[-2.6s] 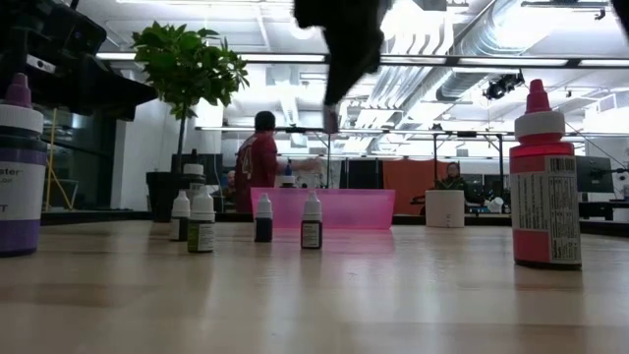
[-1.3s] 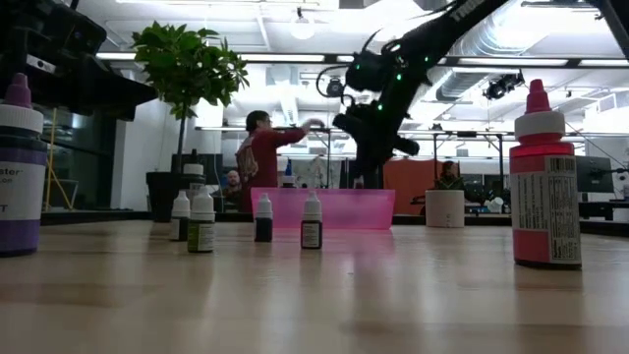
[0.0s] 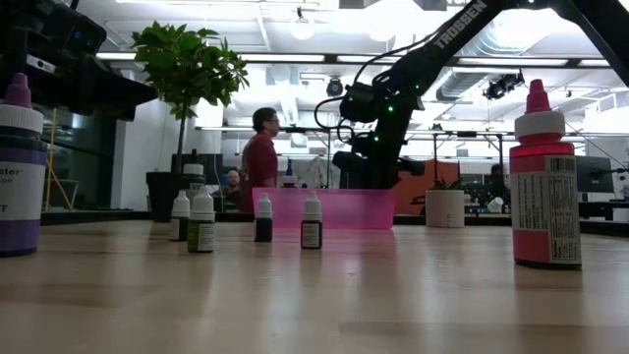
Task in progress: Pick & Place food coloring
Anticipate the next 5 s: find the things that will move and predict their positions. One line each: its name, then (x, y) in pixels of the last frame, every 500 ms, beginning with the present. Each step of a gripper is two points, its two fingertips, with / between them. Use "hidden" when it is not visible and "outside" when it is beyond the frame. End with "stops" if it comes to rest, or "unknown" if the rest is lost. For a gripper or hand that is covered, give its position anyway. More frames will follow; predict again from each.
right gripper: (358, 215)/(367, 215) (354, 214)/(371, 215) (361, 178)/(378, 180) (337, 105)/(350, 111) (322, 61)/(330, 65) (312, 65)/(315, 67) (314, 136)/(316, 135) (315, 185)/(317, 180) (312, 202)/(314, 196) (307, 206)/(311, 200) (306, 208)/(310, 202)

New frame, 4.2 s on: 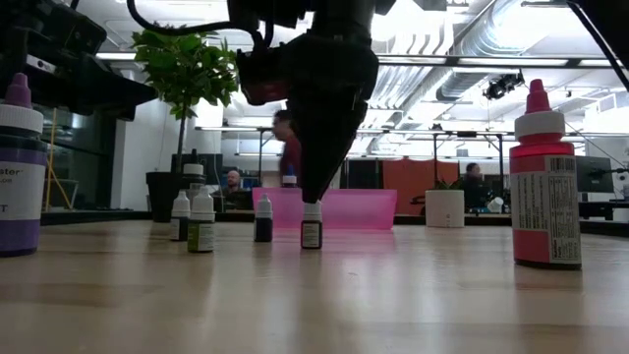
small white-labeled food coloring bottle: (312, 221) (312, 221) (312, 221) (312, 221) (312, 221) (312, 221) (312, 221) (309, 218) (303, 210) (302, 187) (309, 142)
right gripper: (310, 204)/(313, 198) (306, 207)/(310, 201) (306, 208)/(310, 202) (308, 208)/(312, 204) (311, 209)/(313, 206) (313, 209)/(313, 206) (313, 209)/(313, 206) (310, 206)/(311, 203) (304, 197)/(306, 195) (303, 175)/(306, 173) (310, 132)/(314, 132)

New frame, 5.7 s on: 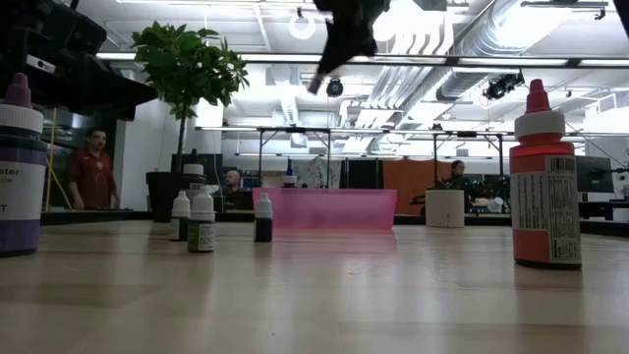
small white-labeled food coloring bottle: (317, 80) (328, 141) hidden hidden hidden hidden hidden hidden hidden hidden hidden
right gripper: (319, 73)/(324, 74) (327, 135)/(334, 136) (323, 181)/(330, 182) (326, 202)/(333, 202) (329, 212)/(337, 212) (329, 216)/(337, 216) (328, 216)/(338, 216) (326, 215)/(340, 216) (317, 180)/(331, 181) (304, 122)/(315, 125) (299, 56)/(305, 67)

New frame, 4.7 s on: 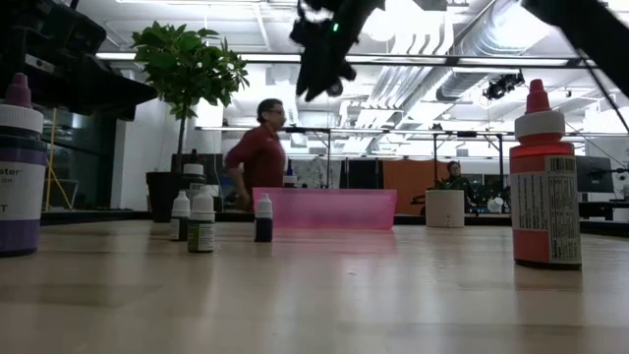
small dark blue food coloring bottle: (263, 218) (263, 218) (263, 218) (263, 218) (263, 218) (263, 218) (263, 218) (265, 217) (269, 216) (272, 214) (271, 104)
right gripper: (298, 94)/(308, 100) (300, 30)/(304, 44) (260, 61)/(265, 79) (260, 154)/(261, 157) (260, 182)/(263, 181) (262, 195)/(262, 189) (266, 208)/(261, 199) (268, 212)/(263, 203) (270, 210)/(267, 204) (271, 208)/(270, 205) (270, 95)/(274, 95)

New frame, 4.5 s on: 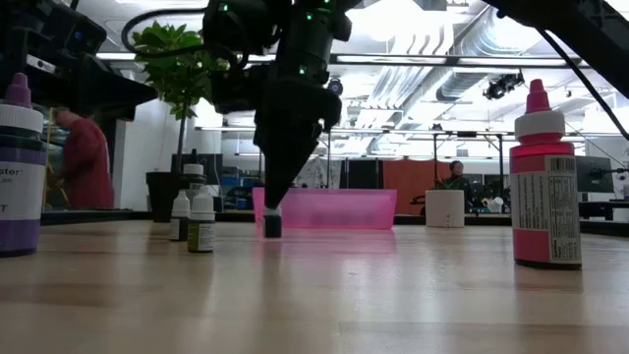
small dark blue food coloring bottle: (272, 214) (271, 104) (292, 64) (320, 103) (349, 157) (365, 180) hidden hidden hidden hidden hidden
right gripper: (271, 208)/(270, 205) (270, 95)/(274, 95) (292, 55)/(297, 57) (319, 94)/(326, 96) (347, 148)/(355, 149) (361, 175)/(370, 176) (361, 195)/(370, 196) (360, 213)/(369, 213) (357, 212)/(369, 213) (355, 211)/(370, 212) (354, 180)/(365, 181)

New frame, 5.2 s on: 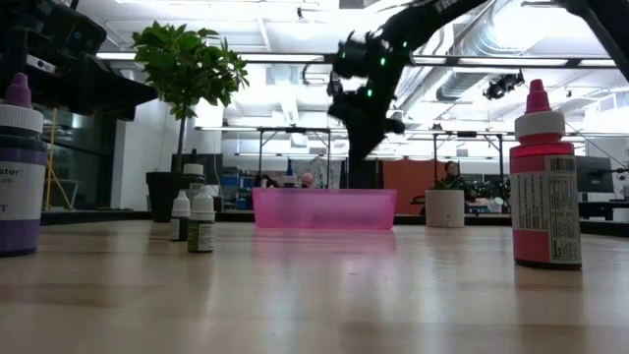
right gripper: (354, 160)/(362, 160) (329, 92)/(334, 95) (310, 41)/(321, 51) (268, 14)/(275, 30) (203, 42)/(225, 61) (179, 122)/(203, 140) (176, 158)/(198, 171) (174, 183)/(197, 189) (177, 207)/(202, 205) (168, 208)/(197, 208) (169, 207)/(192, 207)

